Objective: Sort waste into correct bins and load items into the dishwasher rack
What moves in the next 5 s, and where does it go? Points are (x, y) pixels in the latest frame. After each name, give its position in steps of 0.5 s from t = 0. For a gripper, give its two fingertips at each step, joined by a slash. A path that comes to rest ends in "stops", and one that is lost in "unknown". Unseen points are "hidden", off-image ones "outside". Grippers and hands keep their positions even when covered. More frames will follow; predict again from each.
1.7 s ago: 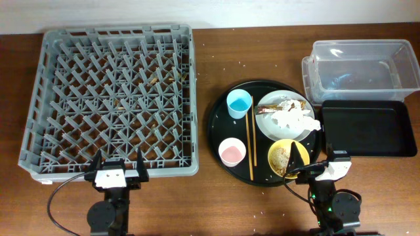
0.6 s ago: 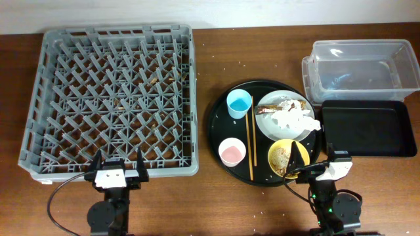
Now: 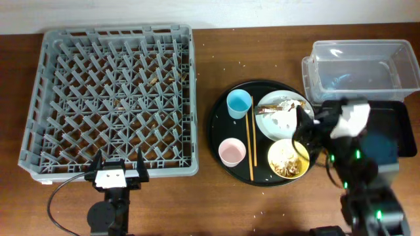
crumpled white napkin: (293, 119) hidden hidden hidden (335, 77) stops
gold and brown wrapper: (280, 106) (280, 106) (280, 106) (280, 106) (280, 106) (279, 108) (279, 110) (322, 85) (354, 67) hidden (361, 69)
robot's right gripper: (298, 106)/(336, 102) (273, 109)/(301, 107) (285, 118)/(286, 118) (341, 50)/(341, 50) (309, 52)/(342, 61) (279, 96)/(296, 108) (285, 108)/(287, 109) (353, 47)/(354, 47) (349, 34)/(371, 49) (264, 111)/(285, 112) (263, 154)/(271, 154)

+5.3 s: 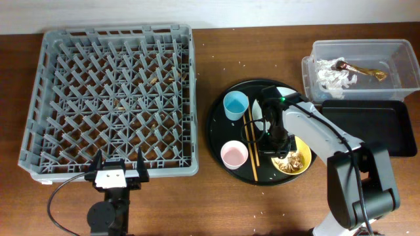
yellow bowl: (291, 155) (335, 106) (356, 107) (371, 100) (337, 120) (304, 139) (284, 152) (282, 154) stops
food scraps: (289, 160) (336, 109) (357, 125) (353, 132) stops
pink cup: (234, 155) (230, 151) (230, 151) (230, 151) (230, 151) (230, 151) (230, 151) (230, 151) (239, 142) (267, 101) (256, 93)
robot's left gripper: (102, 151)/(138, 149) (102, 151)/(138, 149) (102, 151)/(138, 149) (102, 151)/(138, 149) (102, 151)/(138, 149) (102, 151)/(138, 149) (102, 151)/(138, 149) (102, 151)/(138, 149) (102, 151)/(138, 149) (100, 128)/(139, 129) (177, 91)/(191, 88)
robot's right gripper: (270, 156)/(270, 156) (318, 97)/(318, 97) (356, 101)/(356, 101) (376, 100)/(376, 100) (375, 101)/(375, 101) (326, 88)/(326, 88) (268, 153)/(268, 153) (247, 130)/(262, 129) (244, 150)/(244, 150) (282, 102)/(282, 102) (274, 91)/(275, 91)

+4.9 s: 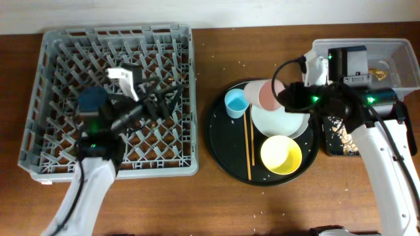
pink cup: (264, 94) (226, 87) (208, 100) (194, 111) (186, 113) (173, 111) (174, 137) stops
blue cup: (237, 103) (237, 103) (237, 103) (237, 103) hidden (237, 103) (237, 103) (237, 103) (226, 84) (204, 82) (197, 86)
robot's left gripper: (158, 79)/(180, 87) (198, 117)/(199, 95) (200, 119)/(201, 107) (192, 117)/(193, 101) (192, 115)/(192, 106) (165, 108)/(171, 96) (163, 124)/(181, 121) (156, 100)/(182, 96) (171, 88)/(197, 81) (198, 88)/(204, 85) (196, 90)/(202, 87)
robot's right gripper: (279, 95)/(280, 95) (241, 88)/(241, 88) (212, 107)/(212, 107) (209, 111)/(209, 111) (200, 112)/(202, 112) (236, 88)/(250, 89) (243, 89)/(259, 90) (240, 102)/(254, 102) (241, 84)/(241, 84) (212, 83)/(212, 83) (208, 82)/(216, 84)

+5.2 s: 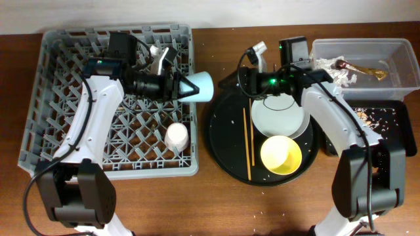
yellow bowl: (281, 155) (281, 155) (281, 155) (280, 154) (280, 154) (275, 140) (199, 67) (158, 29) (165, 42) (171, 54) (177, 65)
blue cup: (196, 87) (177, 93) (169, 97) (171, 99) (174, 100) (174, 100) hidden (174, 100) stops
light grey plate: (280, 114) (280, 114) (280, 114) (280, 114) (280, 114) (274, 109) (274, 109) (274, 110) (277, 113) (281, 116) (267, 108)
robot's left gripper: (186, 93)/(197, 90) (154, 96)/(173, 95) (168, 98)/(186, 99) (199, 101)/(222, 102) (258, 134)/(268, 137) (268, 140)/(268, 140) (167, 49)/(167, 49) (150, 32)/(150, 32) (160, 41)/(160, 41) (221, 62)/(241, 73) (259, 108)/(260, 108)
robot's right gripper: (222, 84)/(234, 89) (235, 90)/(253, 95) (236, 91)/(255, 96) (318, 55)/(346, 67) (336, 64)/(363, 81) (336, 64)/(363, 81) (335, 64)/(363, 82) (335, 64)/(363, 82) (332, 67)/(358, 85) stops

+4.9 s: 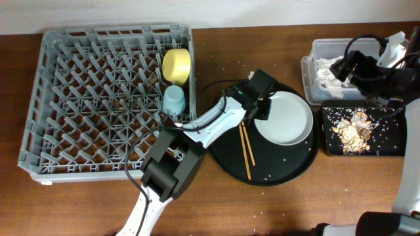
light grey plate: (283, 118) (159, 44) (131, 31) (135, 37) (142, 50) stops
wooden chopstick: (245, 132) (245, 132) (245, 132) (245, 132) (245, 132) (245, 132) (245, 132) (245, 132) (244, 129) (241, 121) (186, 113)
robot's left gripper: (256, 107)/(263, 108) (172, 40)/(172, 40) (119, 41)/(119, 41) (131, 32)/(137, 34) (238, 105)/(256, 111) (240, 128)/(257, 130) (232, 136)/(249, 142) (259, 123)/(273, 126) (240, 119)/(253, 115) (246, 121)/(246, 121) (172, 84)/(172, 84)

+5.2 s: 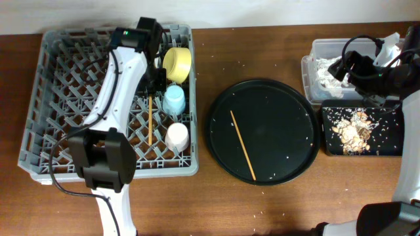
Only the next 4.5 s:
wooden chopstick: (150, 110) (154, 125) (154, 125) (152, 125) (147, 126) stops
wooden chopstick: (243, 146) (243, 146) (243, 146) (243, 146) (243, 146) (242, 146) (241, 146) (204, 139) (167, 132) (150, 130)
robot's left gripper: (152, 95)/(152, 95) (161, 76)/(181, 76) (163, 82)/(180, 84) (161, 83)/(177, 85) (188, 84)/(204, 85) (236, 125)/(246, 125) (236, 129)/(239, 129) (241, 97)/(241, 97) (162, 87)/(162, 87) (147, 102)/(147, 102)

